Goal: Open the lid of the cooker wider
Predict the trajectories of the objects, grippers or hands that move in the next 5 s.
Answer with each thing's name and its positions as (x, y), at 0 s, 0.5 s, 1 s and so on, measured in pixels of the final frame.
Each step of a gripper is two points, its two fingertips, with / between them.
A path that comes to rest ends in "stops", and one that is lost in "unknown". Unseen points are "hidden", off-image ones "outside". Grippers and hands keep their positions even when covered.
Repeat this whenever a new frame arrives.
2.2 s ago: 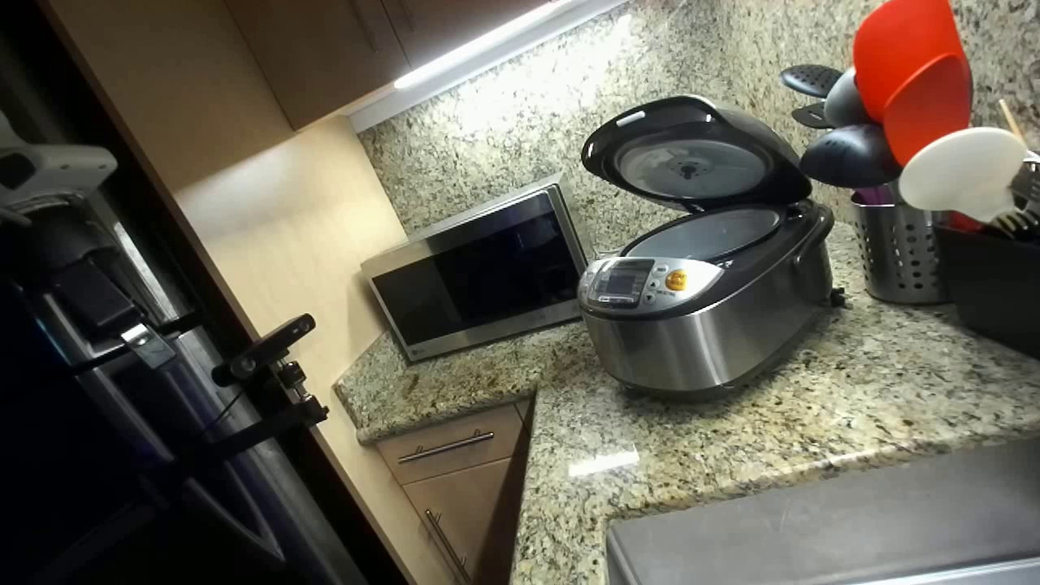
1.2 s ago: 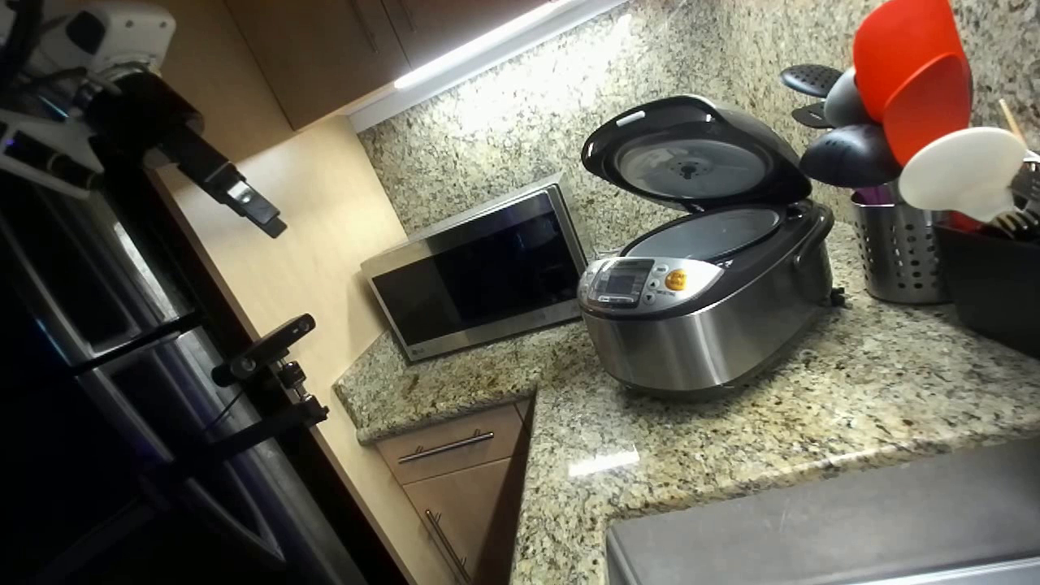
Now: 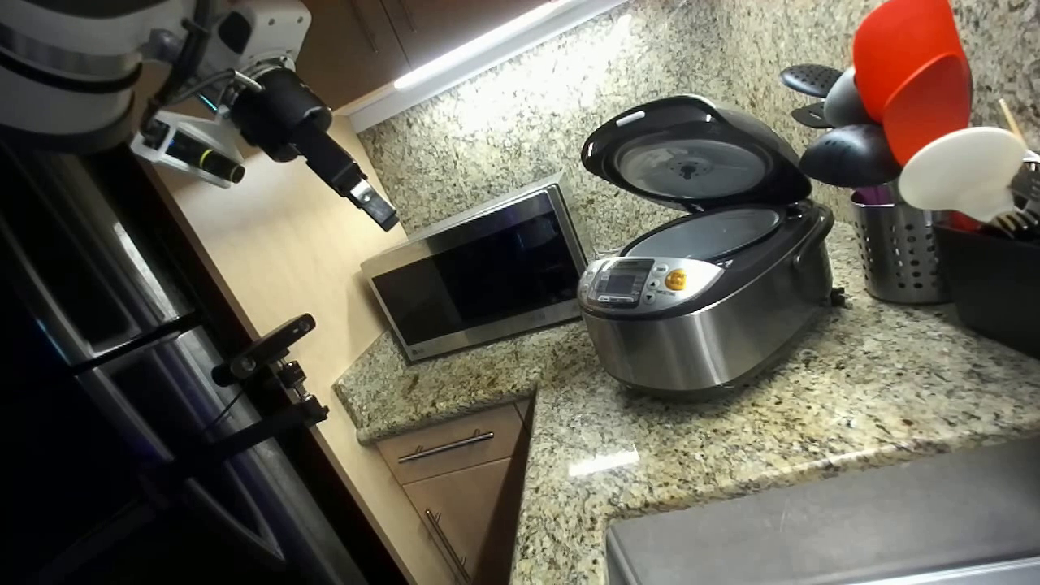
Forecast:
black rice cooker lid: (695, 153) (695, 153) (695, 153) (695, 153) (695, 153) (695, 153) (695, 153) (696, 152) (698, 147) (703, 131) (709, 118)
gripper: (391, 218)/(393, 225) (429, 204)/(438, 215) (506, 170)/(507, 190) (567, 166)/(553, 187) (606, 152)/(587, 175) (607, 154)/(588, 177) (622, 176)/(603, 198) (642, 180)/(621, 199) (652, 177)/(627, 194) (659, 136)/(632, 156) (648, 86)/(622, 112)

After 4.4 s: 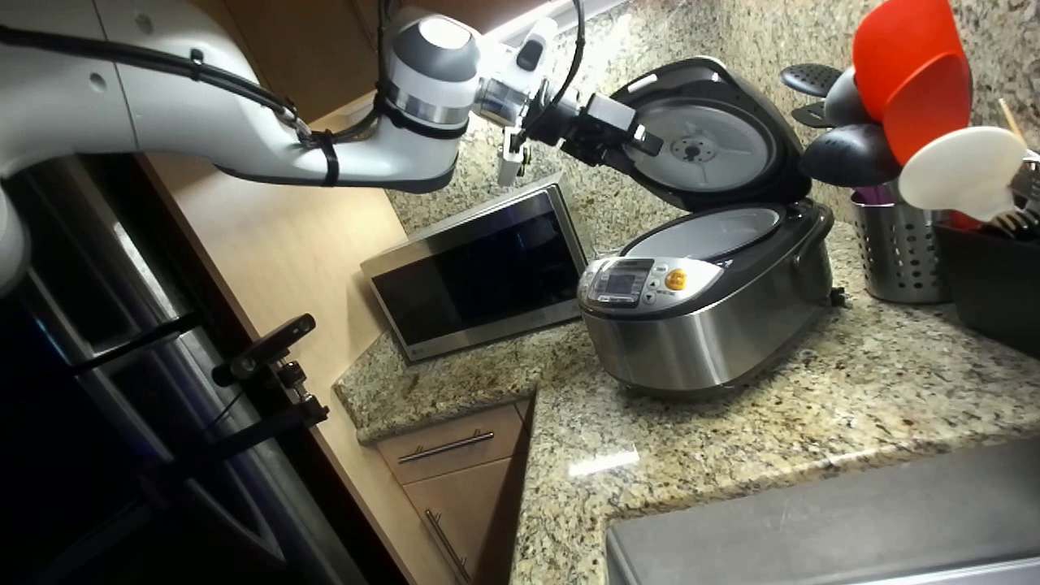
black rice cooker lid: (702, 135) (709, 118) (710, 115) stops
gripper: (659, 150)/(633, 168) (648, 92)/(622, 116) (657, 75)/(634, 105) (666, 60)/(645, 90) (664, 49)/(645, 81) (645, 50)/(631, 84) (640, 54)/(627, 93) (643, 84)/(630, 122) (643, 90)/(630, 127) (631, 121)/(609, 150) (621, 126)/(592, 155)

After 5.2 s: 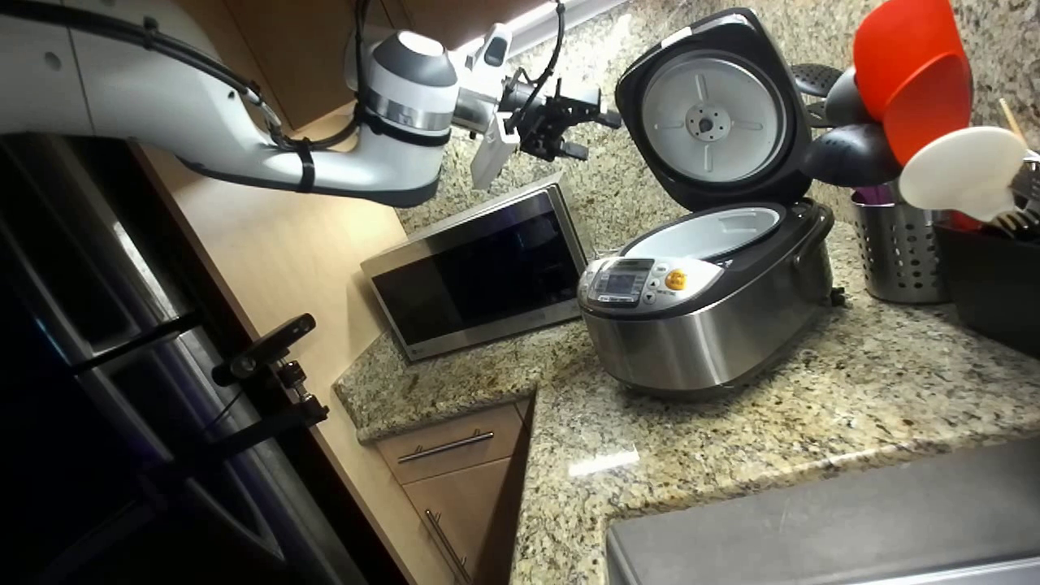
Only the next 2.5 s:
gripper: (619, 123)/(588, 154) (609, 107)/(576, 145) (569, 107)/(535, 151) (484, 112)/(456, 162) (437, 132)/(410, 180) (426, 143)/(399, 187)

